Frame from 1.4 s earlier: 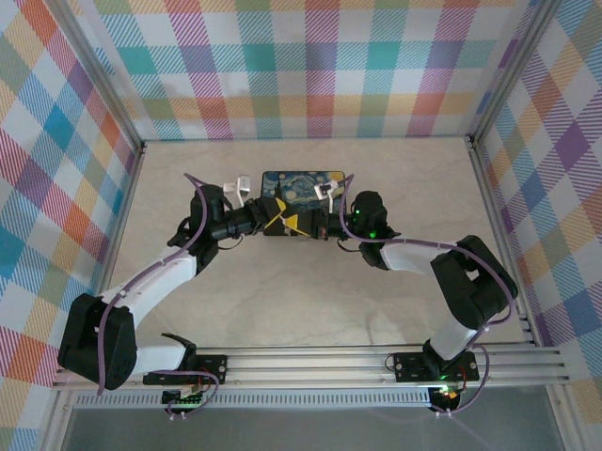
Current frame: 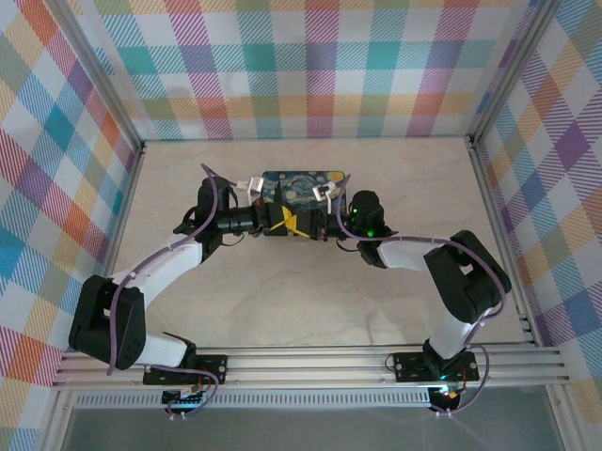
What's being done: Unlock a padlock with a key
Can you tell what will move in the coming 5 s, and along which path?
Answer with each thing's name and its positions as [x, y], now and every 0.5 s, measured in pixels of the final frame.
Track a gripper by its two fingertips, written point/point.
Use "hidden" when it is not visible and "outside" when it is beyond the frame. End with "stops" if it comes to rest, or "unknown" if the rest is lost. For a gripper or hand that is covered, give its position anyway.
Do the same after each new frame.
black tin box with Starry Night lid: [304, 203] [304, 203] [304, 203] [303, 203] [304, 201] [304, 200] [305, 197] [304, 194] [297, 203] [288, 220] [283, 234]
small silver padlock: hidden hidden [304, 231] hidden hidden hidden hidden hidden hidden hidden [279, 251]
small silver keys on a ring: [289, 227] [298, 227] [308, 227] [341, 237] [348, 244] [350, 246] [350, 247] [350, 248] [352, 247] [353, 243] [353, 240]
robot's left gripper: [291, 214]/[291, 214] [289, 211]/[289, 211] [273, 210]/[282, 204] [297, 239]/[315, 239] [300, 230]/[318, 230] [296, 232]/[312, 232] [301, 227]/[314, 227] [304, 224]/[311, 223] [293, 231]/[300, 231] [277, 235]/[285, 235] [273, 252]/[281, 252]
robot's right gripper: [287, 220]/[288, 221] [287, 218]/[287, 218] [301, 222]/[301, 222] [342, 233]/[342, 233] [349, 238]/[349, 238] [350, 240]/[350, 240] [350, 240]/[350, 240] [350, 240]/[350, 240] [352, 244]/[352, 244] [355, 241]/[355, 241] [354, 232]/[354, 232]

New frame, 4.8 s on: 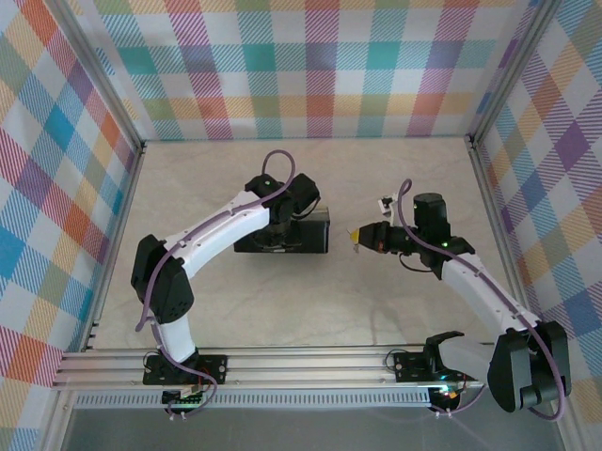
black tin box with Starry Night lid: [283, 229] [282, 242] [282, 255] [282, 262] [283, 258] [283, 256] [283, 256] [283, 256] [284, 251] [285, 243] [286, 243]
small silver padlock: [278, 249] [279, 254] [280, 258] [281, 258] [284, 251] [285, 246] [285, 246] [285, 246] [287, 239] [291, 229] [291, 230]
small silver keys on a ring: [354, 241] [353, 238] [351, 236] [347, 238] [336, 246] [325, 257] [316, 266] [311, 267] [312, 251] [317, 232] [325, 244]
robot's left gripper: [276, 246]/[284, 246] [266, 262]/[275, 262] [271, 267]/[280, 266] [278, 260]/[287, 258] [278, 233]/[298, 227] [243, 207]/[264, 201] [254, 210]/[274, 204] [254, 212]/[272, 204] [252, 220]/[269, 212] [252, 232]/[269, 222] [248, 183]/[267, 185]
robot's right gripper: [354, 234]/[354, 234] [353, 229]/[353, 229] [352, 227]/[352, 227] [349, 230]/[349, 230] [340, 236]/[340, 236] [323, 249]/[323, 249] [316, 261]/[316, 261] [310, 262]/[310, 262] [310, 248]/[310, 248] [316, 223]/[316, 223] [325, 231]/[325, 231]

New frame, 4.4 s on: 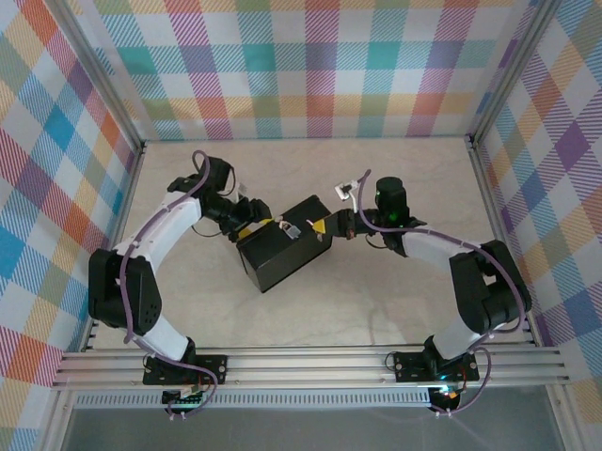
small silver padlock: [291, 229] [291, 230] [291, 230] [291, 230] [291, 230] [291, 230] [292, 230] [295, 231] [301, 231] stops
small silver keys on a ring: [315, 229] [323, 241] [330, 250] [329, 247] [325, 243] [324, 241] [323, 242] [322, 243] [320, 241] [321, 237] [322, 236]
robot's left gripper: [253, 231]/[270, 221] [245, 196]/[265, 193] [280, 170]/[285, 194] [293, 204]/[287, 231] [297, 212]/[289, 236] [298, 220]/[287, 242] [302, 224]/[293, 244] [304, 228]/[299, 238] [308, 226]/[305, 235] stops
robot's right gripper: [315, 223]/[315, 223] [323, 228]/[323, 228] [329, 251]/[330, 251] [329, 251]/[329, 251] [323, 237]/[323, 238] [323, 238]/[323, 239] [323, 241]/[323, 241] [323, 241]/[323, 241] [319, 239]/[319, 239] stops

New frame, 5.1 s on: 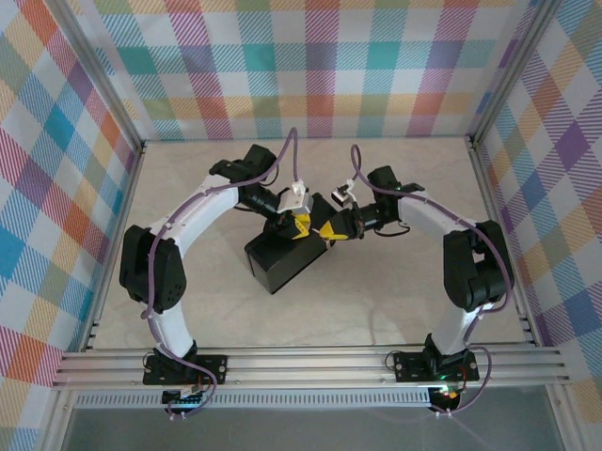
small silver keys on a ring: [323, 236] [321, 234] [322, 234] [320, 233] [318, 236] [316, 238] [313, 236] [311, 235] stops
robot's right gripper: [321, 236]/[321, 236] [320, 233]/[320, 233] [321, 234]/[321, 234] [322, 233]/[322, 233] [317, 238]/[317, 238] [316, 239]/[316, 239] [314, 237]/[314, 237] [311, 234]/[311, 234] stops

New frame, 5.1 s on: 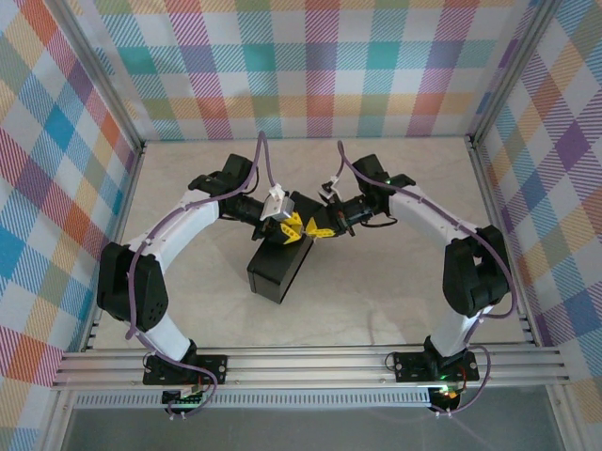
robot's right gripper: [309, 231]/[309, 231] [303, 230]/[303, 230] [304, 226]/[307, 229] [314, 226]/[317, 228] [309, 229]/[311, 231] [307, 229]/[308, 230] [305, 228]/[306, 229] [332, 227]/[336, 222] [319, 224]/[322, 214] [317, 226]/[320, 216] [313, 232]/[315, 224]

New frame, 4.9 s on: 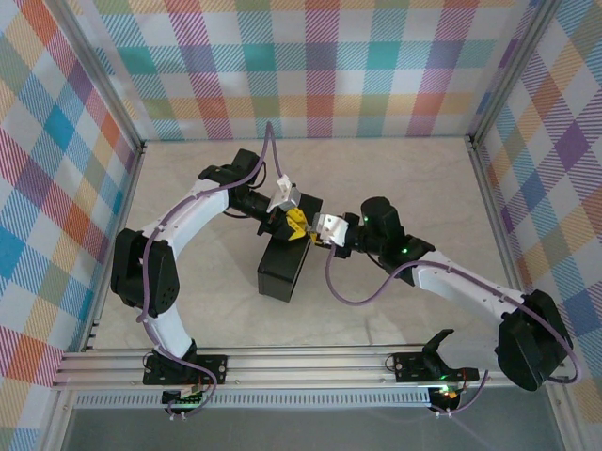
robot's right gripper: [314, 231]/[316, 222] [312, 230]/[313, 225] [310, 231]/[310, 231] [306, 231]/[306, 231] [309, 223]/[309, 223] [307, 221]/[307, 221] [310, 205]/[312, 212] [333, 205]/[335, 208] [317, 241]/[317, 241] [309, 237]/[309, 237] [315, 235]/[318, 236]

